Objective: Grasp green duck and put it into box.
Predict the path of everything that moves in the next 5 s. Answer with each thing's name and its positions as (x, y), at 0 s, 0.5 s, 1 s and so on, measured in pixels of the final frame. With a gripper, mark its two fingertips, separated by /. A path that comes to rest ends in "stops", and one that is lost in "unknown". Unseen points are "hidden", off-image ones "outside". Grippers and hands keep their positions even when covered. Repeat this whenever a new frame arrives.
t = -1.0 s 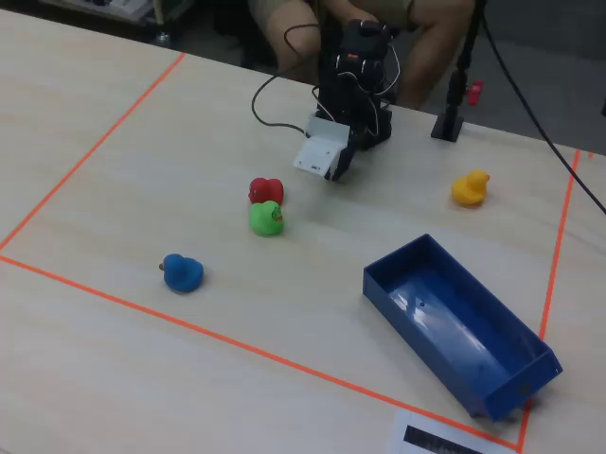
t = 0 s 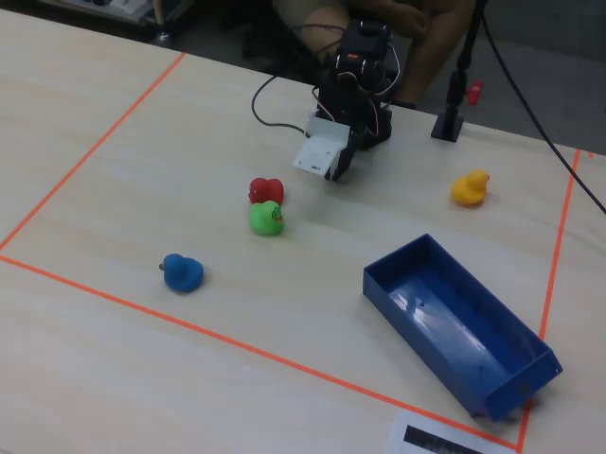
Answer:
gripper: (330, 180)/(330, 180) (330, 180)/(330, 180) (330, 180)/(330, 180) (330, 181)/(330, 181) (279, 161)/(290, 168) (228, 117)/(252, 133) (224, 148)/(252, 165) (217, 168)/(247, 185) (226, 203)/(254, 220) (241, 226)/(267, 243) (239, 215)/(265, 231)

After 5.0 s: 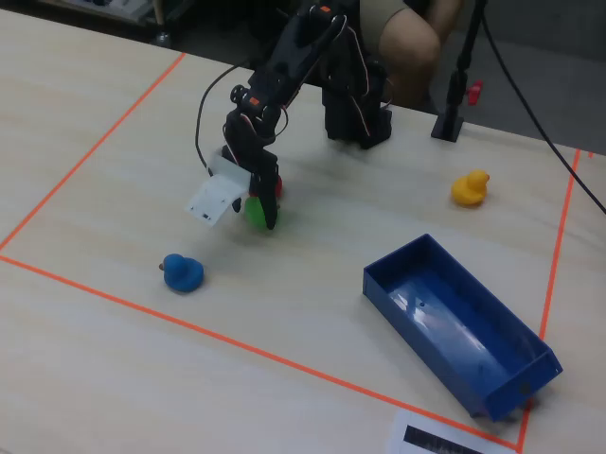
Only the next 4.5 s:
green duck: (261, 212) (260, 207) (260, 206) (273, 198) (319, 198) (389, 221) (459, 244) (430, 319) (444, 302) (440, 316)
gripper: (239, 215)/(265, 231) (242, 207)/(268, 223) (244, 208)/(266, 222) (251, 205)/(255, 208) (336, 181)/(342, 183) (453, 185)/(460, 184) (472, 249)/(480, 249) (436, 263)/(472, 266) (370, 167)/(370, 167) (324, 153)/(324, 153)

